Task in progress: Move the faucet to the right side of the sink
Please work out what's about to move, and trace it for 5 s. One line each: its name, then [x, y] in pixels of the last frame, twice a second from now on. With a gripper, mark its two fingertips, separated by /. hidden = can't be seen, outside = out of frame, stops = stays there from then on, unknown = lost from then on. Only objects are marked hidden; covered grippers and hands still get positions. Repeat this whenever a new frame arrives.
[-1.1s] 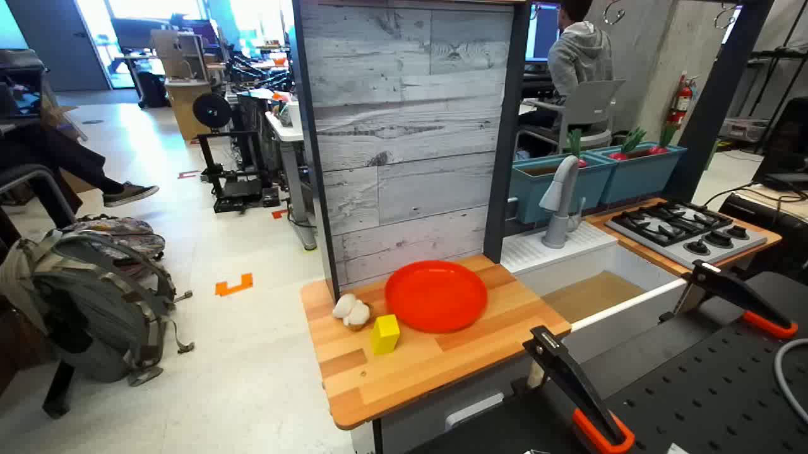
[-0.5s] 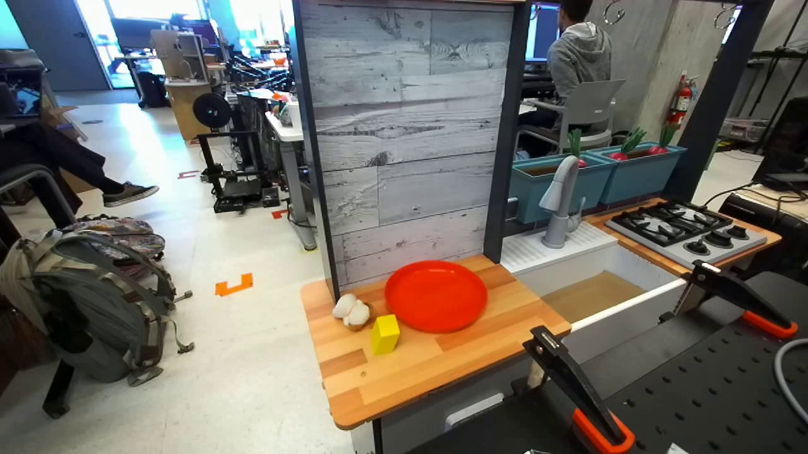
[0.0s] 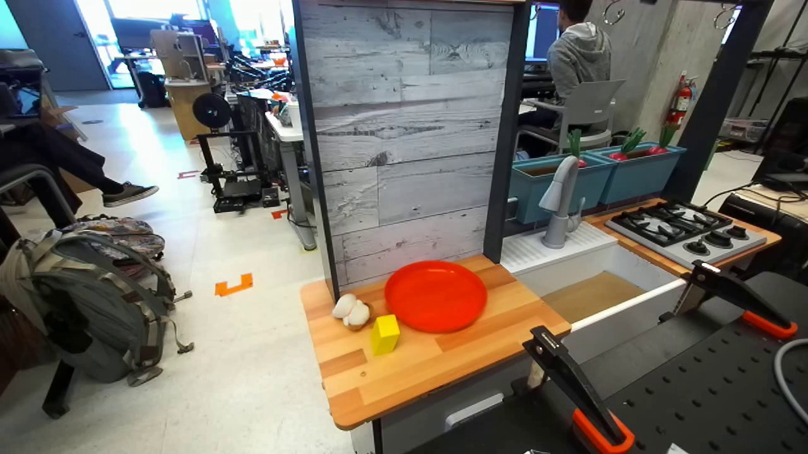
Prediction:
gray toy faucet: [559, 201] [559, 201] [559, 201] [559, 201] [559, 201] [560, 201] [561, 201] [566, 201] [573, 201] stops
gripper: [646, 3]/outside [614, 92]/[559, 77] [605, 129]/[558, 111] [595, 150]/[550, 132] [582, 175]/[538, 159] [573, 187]/[543, 178] [573, 181]/[561, 178] [584, 182]/[572, 181] [602, 183]/[592, 183] [613, 181]/[602, 183] [631, 171]/[606, 180]

